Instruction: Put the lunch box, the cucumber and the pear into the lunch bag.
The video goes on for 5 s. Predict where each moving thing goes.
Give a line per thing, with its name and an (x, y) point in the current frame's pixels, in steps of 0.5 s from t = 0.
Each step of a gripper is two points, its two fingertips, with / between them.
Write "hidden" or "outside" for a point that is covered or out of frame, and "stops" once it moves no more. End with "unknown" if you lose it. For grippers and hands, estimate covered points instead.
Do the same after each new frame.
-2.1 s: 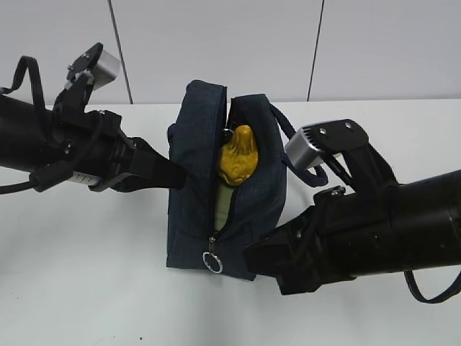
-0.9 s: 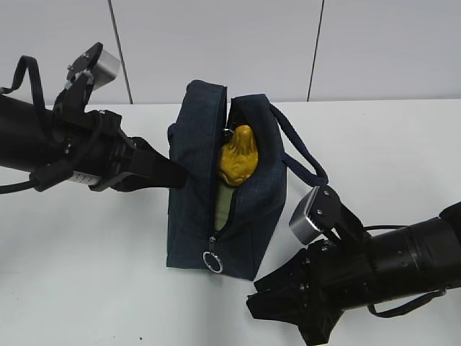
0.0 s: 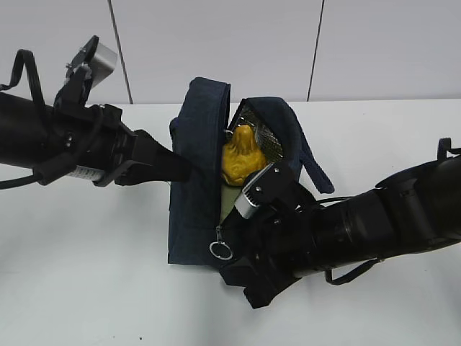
robot's left gripper: (189, 171)/(189, 171) (189, 171)/(189, 171) (189, 171)/(189, 171) (189, 171)/(189, 171) (188, 175)/(193, 175) (183, 201)/(193, 205) (182, 194)/(194, 198) (191, 192)/(205, 197) (197, 200)/(199, 200) (197, 202)/(197, 202) (193, 216)/(193, 216)
robot's right gripper: (223, 278)/(232, 265) (216, 265)/(225, 252) (213, 260)/(213, 260) (213, 255)/(214, 255) (222, 245)/(222, 244) (230, 215)/(230, 215) (227, 197)/(227, 197) (219, 170)/(220, 170) (220, 166)/(220, 166) (221, 153)/(222, 153) (224, 127)/(225, 127)

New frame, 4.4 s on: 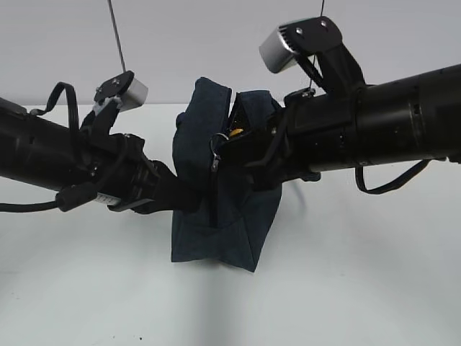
dark blue lunch bag: (226, 174) (226, 179) (226, 184) (226, 185) (228, 184) (228, 185) (228, 186) (229, 190) (230, 197) (231, 205) (231, 210)
robot's left gripper: (197, 201)/(198, 201) (193, 214)/(194, 214) (194, 227)/(194, 228) (192, 231)/(193, 231) (198, 216)/(200, 217) (192, 208)/(204, 213) (199, 211)/(199, 211) (198, 218)/(198, 218) (198, 234)/(199, 234) (196, 250)/(196, 250) (195, 252)/(196, 253)
robot's right gripper: (222, 155)/(222, 155) (225, 129)/(226, 129) (220, 124)/(220, 124) (220, 118)/(221, 118) (230, 123)/(230, 123) (232, 124)/(233, 124) (234, 123)/(234, 122) (243, 112)/(243, 112) (249, 100)/(249, 100) (238, 80)/(238, 80) (252, 89)/(252, 89)

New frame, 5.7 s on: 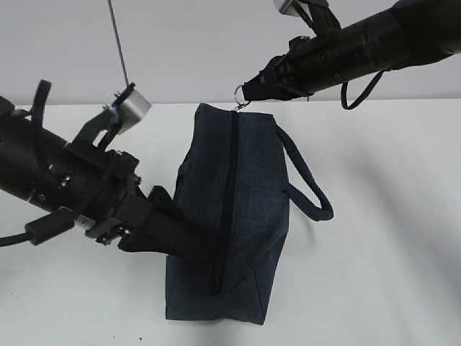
dark blue lunch bag: (230, 215) (228, 216) (227, 217) (226, 218) (227, 219) (227, 220) (225, 220) (225, 220) (222, 208) (219, 201) (220, 200)
robot's left gripper: (185, 242)/(203, 248) (146, 154)/(168, 150) (166, 97)/(189, 88) (179, 117)/(198, 109) (199, 109)/(217, 103) (199, 121)/(210, 117) (207, 125)/(207, 125) (210, 128)/(210, 127) (214, 105)/(214, 105) (215, 98)/(216, 98) (219, 95)/(219, 95)
robot's right gripper: (247, 93)/(248, 93) (245, 95)/(245, 95) (243, 96)/(244, 96) (244, 95)/(244, 95) (244, 95)/(244, 95) (244, 95)/(245, 95) (242, 93)/(243, 93) (239, 96)/(239, 96) (241, 105)/(241, 105) (251, 112)/(251, 112) (256, 109)/(258, 109)

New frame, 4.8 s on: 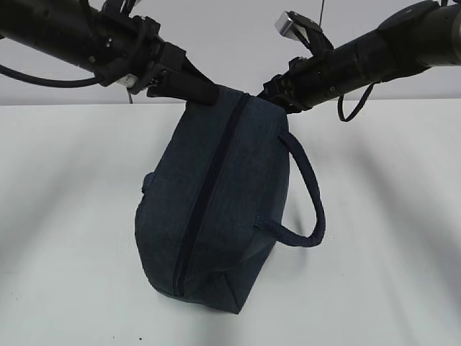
robot's left gripper: (215, 95)/(215, 95) (219, 98)/(221, 98) (199, 94)/(211, 95) (120, 48)/(137, 54) (12, 58)/(34, 61) outside outside stops
robot's right gripper: (253, 111)/(253, 111) (259, 100)/(271, 99) (294, 87)/(311, 84) (346, 75)/(368, 71) (399, 30)/(426, 26) outside stops

